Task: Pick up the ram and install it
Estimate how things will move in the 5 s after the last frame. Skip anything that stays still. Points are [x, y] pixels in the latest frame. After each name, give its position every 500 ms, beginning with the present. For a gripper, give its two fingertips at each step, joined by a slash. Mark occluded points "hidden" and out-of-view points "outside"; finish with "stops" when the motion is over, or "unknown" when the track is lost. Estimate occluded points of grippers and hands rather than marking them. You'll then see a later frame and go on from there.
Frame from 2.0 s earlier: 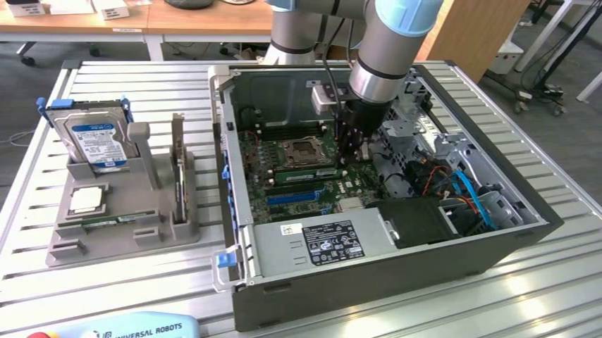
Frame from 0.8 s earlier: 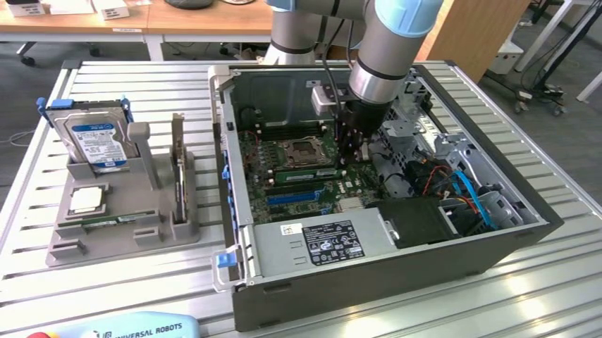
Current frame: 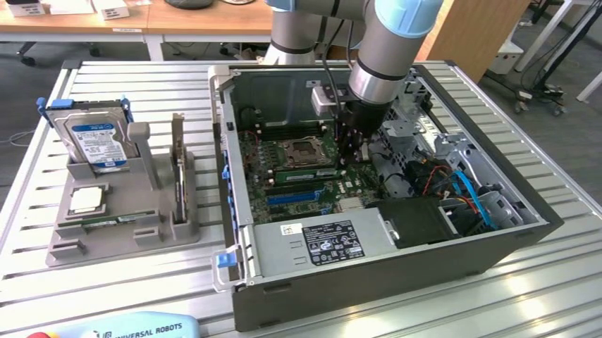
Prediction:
gripper: [339, 167]/[339, 168] [339, 167]/[339, 167] [340, 164]/[340, 164] [341, 162]/[341, 162] [342, 160]/[342, 160] [342, 159]/[342, 159] [339, 159]/[339, 159] [333, 160]/[333, 160] [326, 161]/[326, 161] [318, 162]/[318, 162] [312, 162]/[312, 162]

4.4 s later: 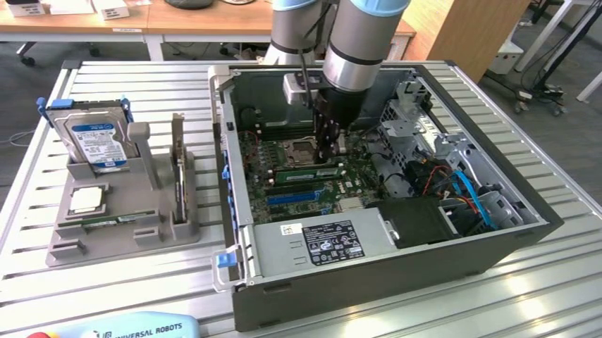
gripper: [320, 161]/[320, 161] [313, 162]/[313, 162] [306, 163]/[306, 163] [298, 164]/[298, 164] [298, 164]/[298, 164] [297, 165]/[297, 165] stops

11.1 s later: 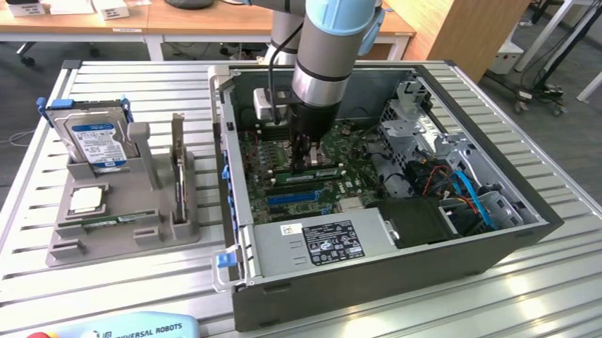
gripper: [296, 172]/[296, 172] [296, 172]/[296, 173] [296, 172]/[296, 173] [296, 171]/[296, 171] [297, 167]/[297, 167] [298, 162]/[298, 162] [298, 160]/[298, 160] [300, 160]/[300, 160] [308, 159]/[308, 159] [315, 158]/[315, 158] [318, 158]/[318, 158]

